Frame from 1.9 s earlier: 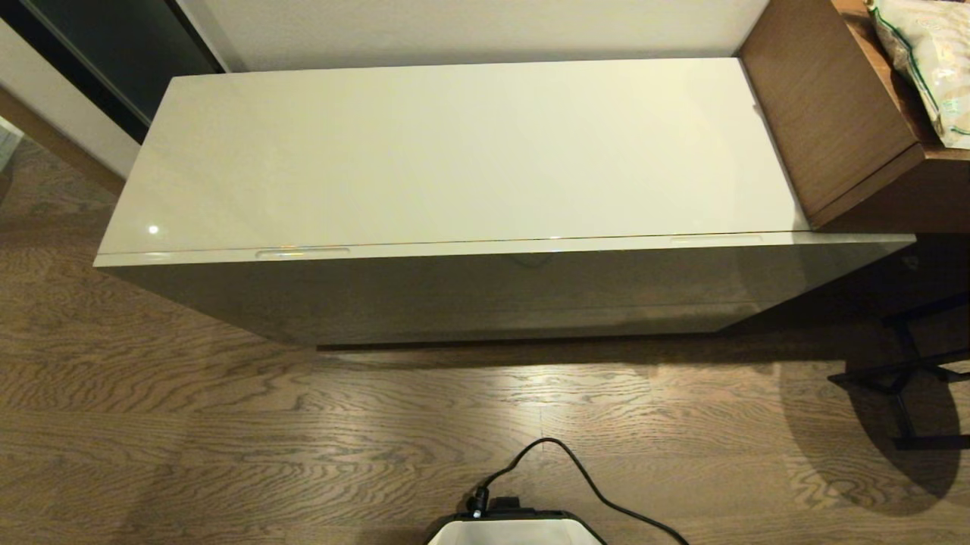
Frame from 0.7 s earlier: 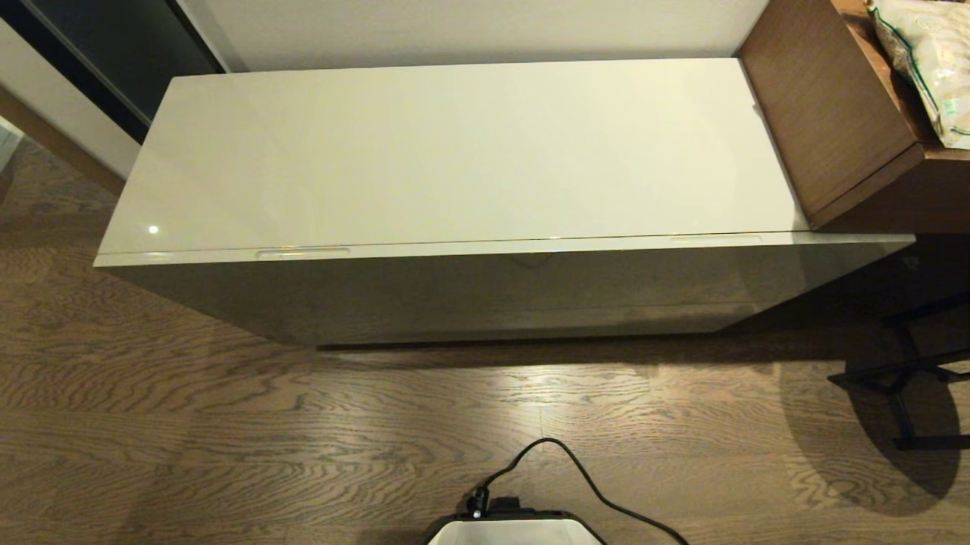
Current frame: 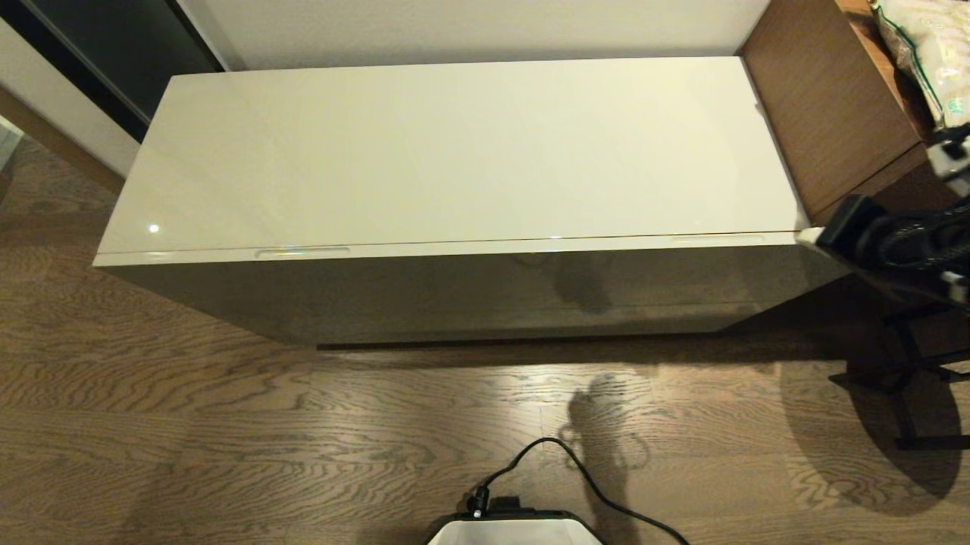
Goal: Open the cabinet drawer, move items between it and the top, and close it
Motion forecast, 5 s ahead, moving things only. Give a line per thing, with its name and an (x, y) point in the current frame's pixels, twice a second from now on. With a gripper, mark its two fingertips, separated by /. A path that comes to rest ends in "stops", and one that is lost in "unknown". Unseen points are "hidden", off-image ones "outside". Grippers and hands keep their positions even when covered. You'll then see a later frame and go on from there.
wide glossy cabinet drawer: (506, 268) (506, 268) (506, 268) (506, 275) (506, 282) (505, 308) (501, 359) (500, 374) stops
clear water bottle: hidden hidden hidden hidden hidden (575, 311) (582, 396) (583, 413) stops
robot's right gripper: (810, 235)/(811, 236) (734, 217)/(736, 218) (728, 234)/(730, 235) (721, 280)/(723, 281) (717, 291)/(718, 292) (732, 352)/(734, 353) (822, 453)/(824, 455) (875, 433)/(877, 435) (872, 423)/(875, 424) (859, 424)/(861, 425) (826, 423)/(863, 439)

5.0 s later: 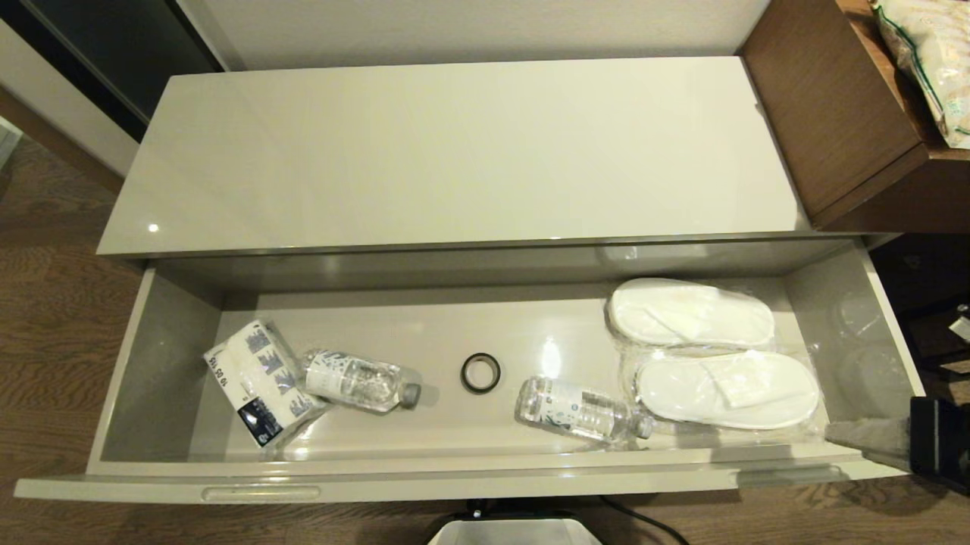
clear water bottle: (580, 412) (580, 412) (580, 412) (580, 412) (580, 412) (581, 412) (584, 412) (584, 412) (584, 412) (586, 422) (589, 431)
robot's right gripper: (826, 423)/(863, 439) (755, 381)/(818, 395) (683, 365)/(746, 353) (652, 395)/(712, 362) (603, 417)/(661, 370) (584, 424)/(638, 374) (567, 387)/(622, 340) (565, 361)/(620, 321) (553, 354)/(608, 319) (541, 370)/(593, 334) (538, 412)/(588, 369)

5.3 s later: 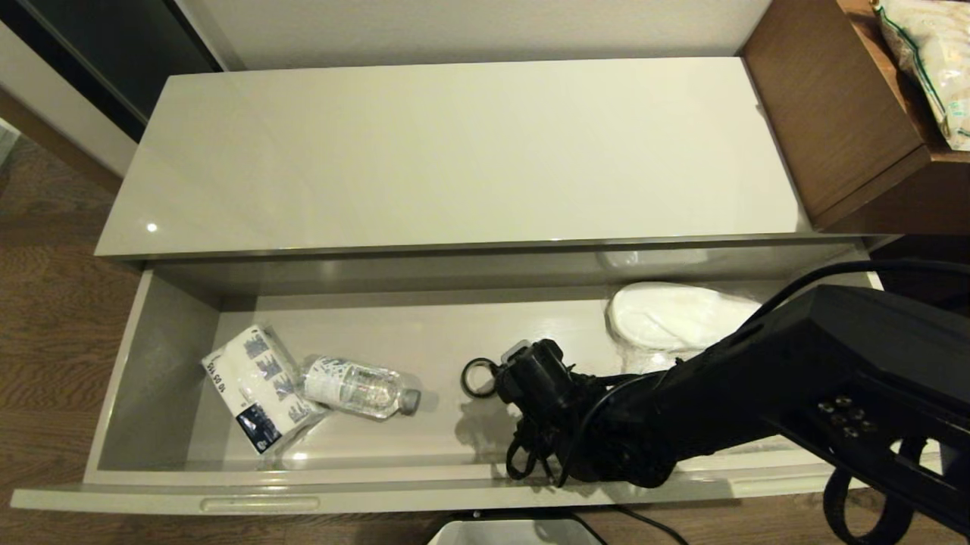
robot's right gripper: (533, 426)/(586, 383) (526, 423)/(582, 379) (531, 416)/(590, 375) (548, 435)/(609, 393) (567, 435)/(628, 396) (557, 314)/(629, 309) (651, 272)/(737, 274) (785, 351)/(899, 376) (752, 383)/(848, 451) (678, 329)/(750, 384) (644, 303)/(714, 345)

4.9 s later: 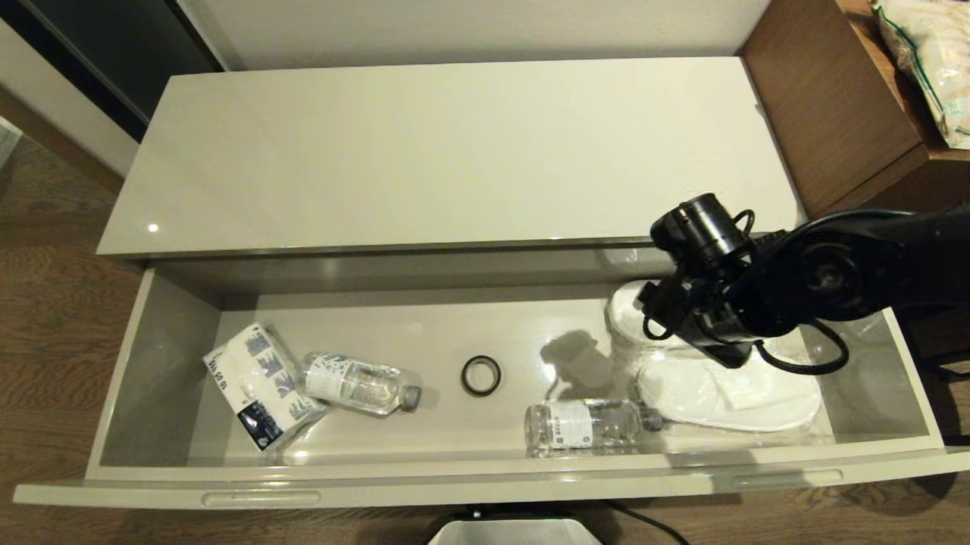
robot's right gripper: (649, 301)/(718, 345) (642, 324)/(715, 362) (721, 363)/(803, 412) (731, 357)/(810, 410) (725, 346)/(799, 398) (720, 325)/(792, 370) (718, 328)/(790, 373) (697, 330)/(770, 360) (694, 308)/(765, 333) (709, 311)/(791, 335) (697, 343)/(779, 357)

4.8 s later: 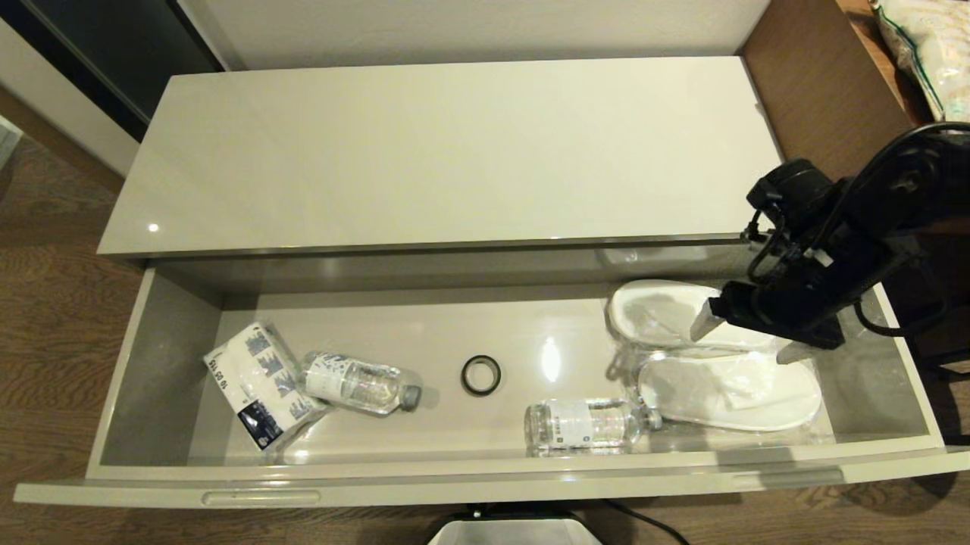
wrapped white slippers: (691, 316) (691, 316) (691, 316) (691, 316) (692, 317) (696, 318) (700, 315) (707, 314) (729, 315) (734, 317) (725, 315)
robot's right gripper: (703, 333)/(786, 353) (670, 331)/(745, 332) (651, 342)/(719, 327) (640, 329)/(701, 307) (636, 331)/(693, 304) (643, 331)/(698, 303) (647, 330)/(698, 301) (663, 322)/(689, 308) (687, 305)/(694, 301) (702, 299)/(709, 296) (703, 270)/(708, 268)

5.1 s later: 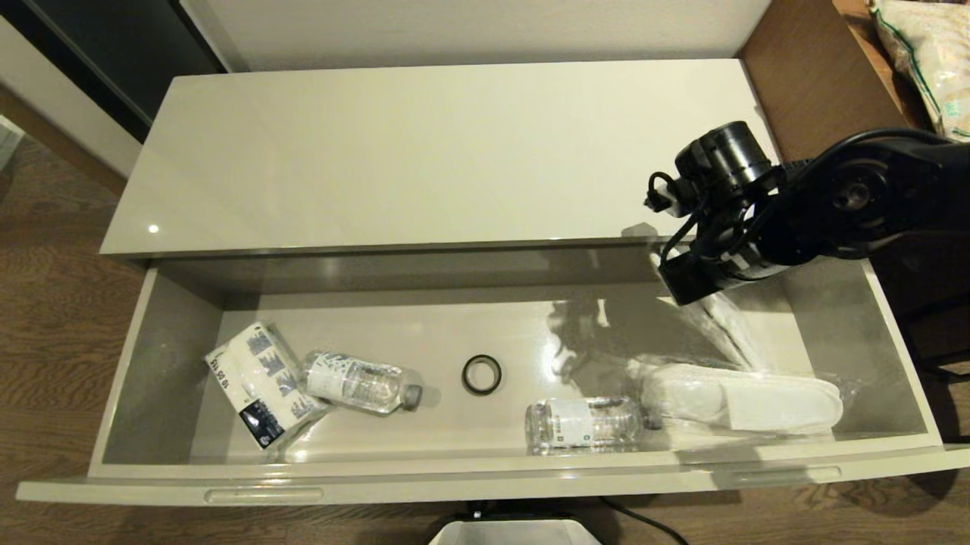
wrapped white slippers: (723, 315) (759, 332) (760, 340) (765, 261) (767, 198) (768, 169) (765, 175) (761, 190) (756, 204) (742, 192) (731, 182)
wrapped white slippers: (741, 401) (741, 404) (725, 375) stops
robot's right gripper: (703, 266)/(708, 264) (720, 241)/(725, 239) (732, 252)/(736, 251) (762, 168)/(767, 166) (745, 73)/(749, 71) (750, 39)/(754, 37) (728, 72)/(731, 71) (713, 117)/(716, 115) (719, 96)/(722, 95) (701, 68)/(704, 66) (689, 85)/(691, 84)

